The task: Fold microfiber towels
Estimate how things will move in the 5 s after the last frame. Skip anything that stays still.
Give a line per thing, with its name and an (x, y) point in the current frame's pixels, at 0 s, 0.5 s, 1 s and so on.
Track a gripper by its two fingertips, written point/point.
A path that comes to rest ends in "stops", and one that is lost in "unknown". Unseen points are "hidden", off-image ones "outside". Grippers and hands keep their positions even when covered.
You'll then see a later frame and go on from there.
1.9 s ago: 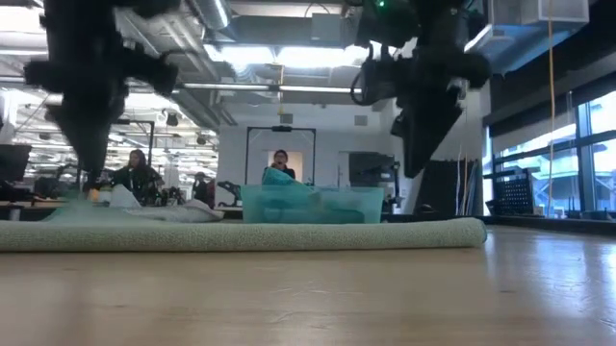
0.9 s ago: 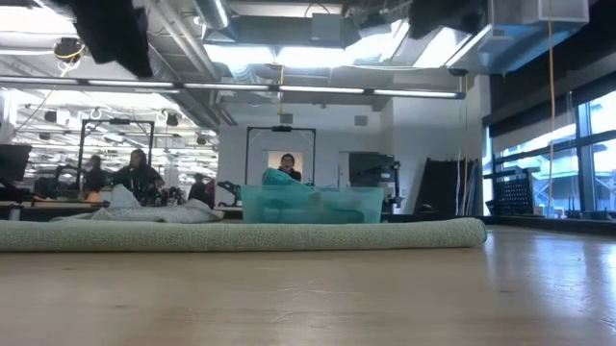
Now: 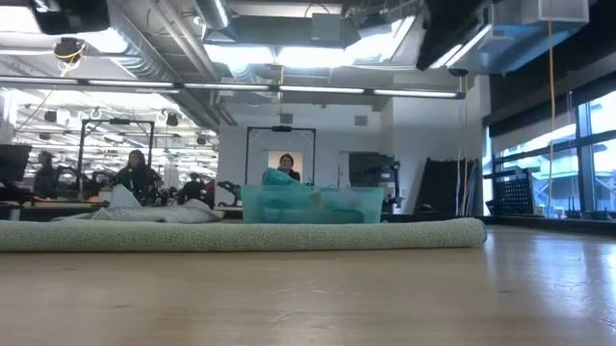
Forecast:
light green microfiber towel: (236, 235) (236, 235) (236, 235) (236, 235) (236, 235) (236, 235) (232, 237) (213, 232) (199, 212) (210, 182) (207, 174)
robot's left gripper: (95, 13)/outside outside outside outside outside outside outside outside (120, 155)/(120, 155) (183, 89)/(183, 89) (189, 68)/(189, 68)
robot's right gripper: (421, 55)/(417, 68) outside (317, 4)/(328, 27) (313, 30)/(324, 50) (317, 23)/(326, 46) (318, 23)/(327, 47) (318, 23)/(327, 47) (304, 3)/(313, 30) outside/(267, 28) outside/(248, 60) (207, 20)/(237, 75)

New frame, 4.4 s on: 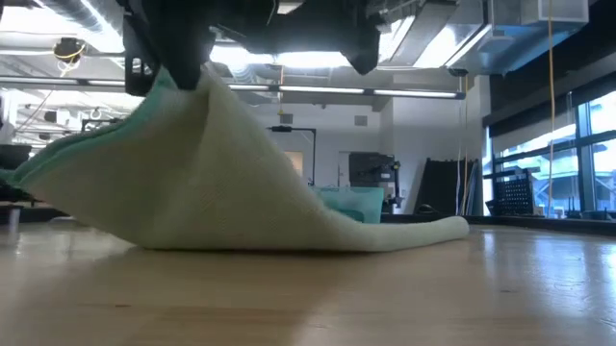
light green microfiber towel: (210, 183) (208, 175) (206, 168) (205, 161) (210, 161) (212, 168) (232, 163) (241, 163) (241, 165) (256, 160) (281, 152)
robot's left gripper: (188, 95)/(188, 95) (181, 71)/(181, 70) (200, 48)/(200, 47) (208, 43)/(208, 43) (214, 43)/(215, 37) (181, 47)/(181, 31) outside (155, 23)/outside (144, 102)/(133, 35) (121, 167)/(96, 126) (113, 190)/(103, 173)
robot's right gripper: outside/(248, 51) (210, 9)/(239, 67) (199, 39)/(230, 89) (206, 48)/(225, 81) (217, 61)/(221, 71) (245, 85)/(245, 86) (284, 65)/(285, 68) (286, 69)/(288, 74) (288, 69)/(289, 74) (279, 71)/(280, 74) (286, 73)/(286, 76)

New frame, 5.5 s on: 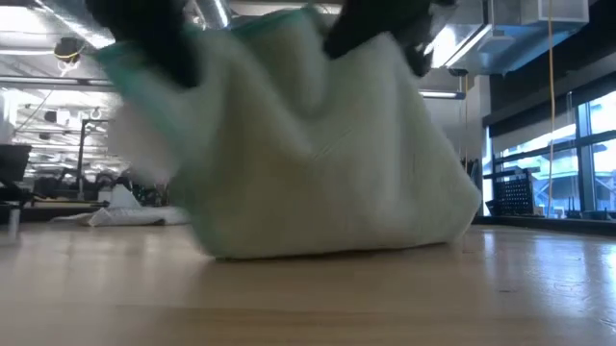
light green microfiber towel: (306, 144) (382, 157) (404, 180) (380, 199) (368, 209) (368, 215) (370, 230) stops
robot's left gripper: (180, 99)/(180, 99) (308, 93)/(308, 93) (322, 127)/(322, 127) (314, 155)/(314, 155) (318, 174)/(318, 174) (321, 185)/(324, 186) (306, 189)/(310, 190) (295, 163)/(299, 163) (283, 89)/(288, 85) (269, 57)/(273, 51) (266, 49)/(269, 43)
robot's right gripper: (327, 57)/(328, 59) (458, 60)/(458, 62) (451, 130)/(451, 130) (418, 168)/(419, 168) (417, 191)/(419, 192) (416, 199)/(418, 200) (432, 202)/(444, 200) (441, 128)/(463, 154) (439, 161)/(473, 199) (413, 203)/(473, 247) (399, 224)/(452, 256)

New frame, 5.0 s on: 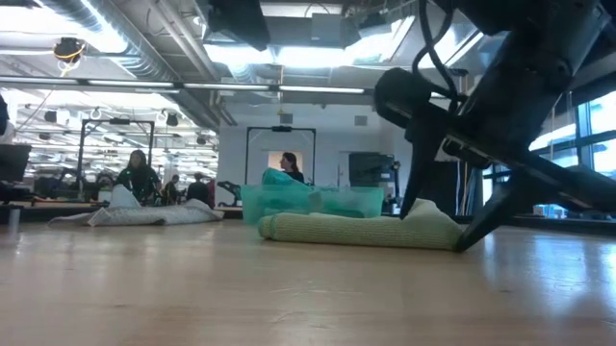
light green microfiber towel: (370, 230) (369, 230) (368, 230) (367, 230) (365, 230) (364, 230) (351, 213) (336, 192) (321, 171) (331, 189) (338, 206)
robot's left gripper: (266, 49)/(269, 43) (261, 50)/(264, 44) (296, 60)/(291, 54) (304, 91)/(293, 89) (332, 182)/(320, 191) (312, 237)/(297, 251) (309, 240)/(301, 250) (278, 217)/(278, 217) (260, 124)/(260, 124) (295, 145)/(295, 145) (306, 177)/(306, 177)
robot's right gripper: (399, 224)/(452, 256) (440, 228)/(502, 258) (440, 134)/(463, 164) (477, 166)/(455, 164) (435, 228)/(427, 215) (423, 259)/(419, 242) (422, 257)/(421, 251) (411, 242)/(411, 241) (392, 132)/(393, 138) (440, 128)/(440, 132) (440, 78)/(447, 85)

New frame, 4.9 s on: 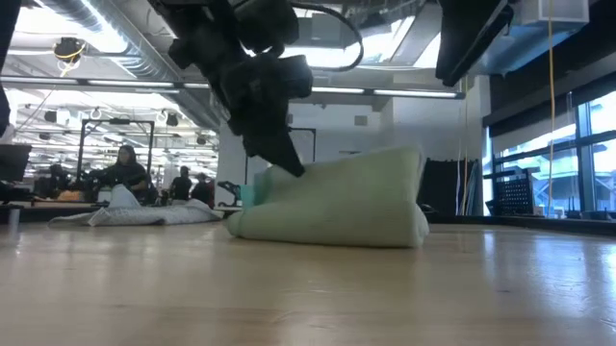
light green microfiber towel: (339, 204) (333, 213) (330, 220) (333, 219) (330, 220) (321, 221) (311, 220) (302, 220) stops
robot's left gripper: (303, 173)/(303, 173) (304, 191)/(304, 191) (300, 217)/(301, 217) (313, 204)/(313, 204) (307, 204)/(308, 204) (306, 204)/(307, 204) (291, 186)/(297, 184) (274, 162)/(280, 156) (264, 123)/(268, 116) (270, 141)/(258, 143) (273, 178)/(254, 184)
robot's right gripper: (442, 80)/(448, 87) (410, 58)/(419, 72) (385, 60)/(396, 78) (368, 95)/(381, 112) (342, 187)/(353, 197) (349, 224)/(356, 229) (341, 231)/(349, 236) (303, 154)/(316, 170) (370, 107)/(379, 132) (358, 177)/(350, 177) (329, 237)/(331, 223)

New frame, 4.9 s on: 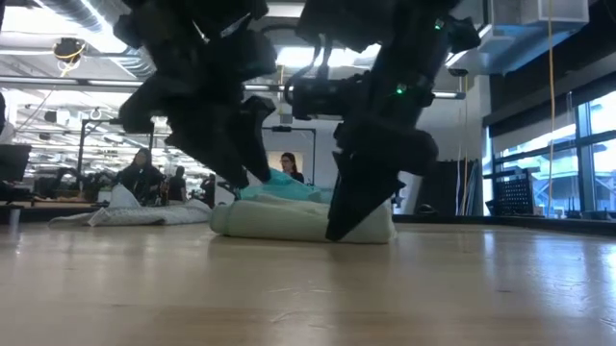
light green microfiber towel: (304, 220) (304, 218) (306, 218) (313, 200) (318, 170) (317, 147) (316, 160) (316, 181) (314, 185) (306, 185) (299, 185)
robot's left gripper: (266, 179)/(245, 185) (266, 227)/(246, 238) (263, 241)/(250, 251) (261, 230)/(261, 230) (296, 129)/(296, 129) (293, 132)/(293, 132) (286, 133)/(286, 133) (287, 177)/(287, 177) (289, 178)/(289, 178) (275, 168)/(277, 168) (271, 124)/(273, 123)
robot's right gripper: (330, 238)/(330, 225) (328, 235)/(332, 222) (346, 254)/(347, 246) (345, 233)/(345, 233) (344, 130)/(344, 130) (337, 133)/(337, 132) (336, 125)/(336, 125) (338, 177)/(338, 177) (337, 178)/(337, 177) (338, 157)/(343, 154) (330, 150)/(334, 153)

